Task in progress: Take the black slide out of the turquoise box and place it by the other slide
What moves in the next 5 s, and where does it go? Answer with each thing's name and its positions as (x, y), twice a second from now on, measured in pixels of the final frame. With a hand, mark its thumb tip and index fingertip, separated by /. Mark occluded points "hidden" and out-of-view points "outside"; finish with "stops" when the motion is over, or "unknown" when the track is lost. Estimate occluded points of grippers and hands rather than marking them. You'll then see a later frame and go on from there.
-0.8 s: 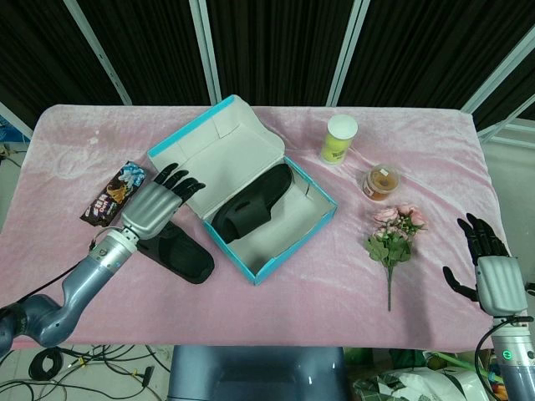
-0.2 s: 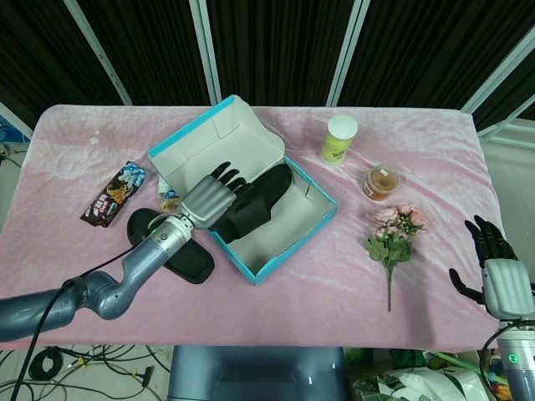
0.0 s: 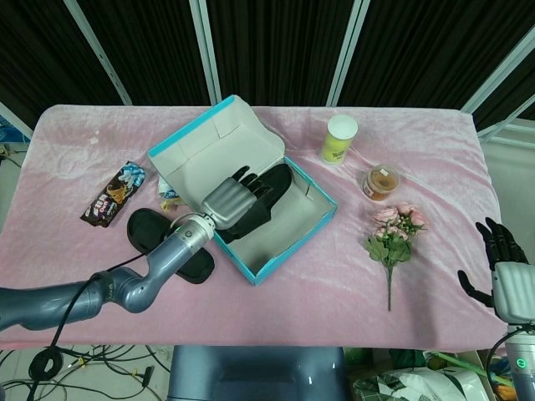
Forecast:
black slide sandal: (252, 204) (252, 204) (247, 206) (256, 204) (249, 205) (238, 215) (247, 217) (251, 219) (257, 219) (260, 217) (253, 214)
turquoise shoe box: (244, 189) (244, 189) (240, 191) (243, 190) (235, 191) (222, 197) (222, 197) (220, 196) (220, 195) (220, 196) (214, 195)
left robot hand: (249, 221)/(272, 190) (253, 236)/(287, 195) (250, 240)/(281, 201) (266, 228)/(281, 204) (264, 226)/(275, 204) (257, 233)/(267, 212) (268, 228)/(275, 213) (272, 225)/(276, 214) (281, 218)/(283, 207) (277, 209)/(283, 201) (273, 205)/(277, 198)
right robot hand: (460, 271)/(476, 222) (469, 273)/(487, 225) (467, 272)/(486, 225) stops

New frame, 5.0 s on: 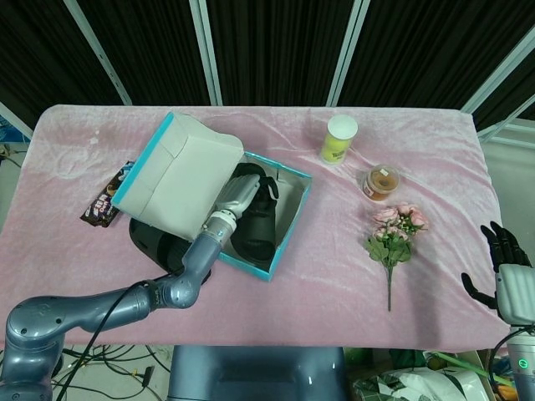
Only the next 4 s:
black slide sandal: (253, 214) (262, 210) (247, 228) (232, 224) (157, 233) (118, 241) (131, 245) (135, 249) (135, 249)
turquoise shoe box: (214, 195) (217, 197) (223, 202) (223, 202) (223, 202) (223, 202) (225, 201) stops
left robot hand: (273, 205)/(277, 198) (278, 214)/(291, 200) (260, 216)/(276, 200) (245, 222)/(260, 203) (168, 231)/(179, 208) (124, 237)/(131, 210) (123, 242)/(128, 205) (106, 250)/(102, 199) (89, 256)/(71, 200)
right robot hand: (463, 273)/(481, 226) (466, 274)/(484, 226) (461, 272)/(478, 225) (460, 273)/(477, 225) (451, 267)/(466, 218) (446, 262)/(459, 214) (445, 261)/(458, 214) (447, 259)/(460, 211) (450, 257)/(464, 209)

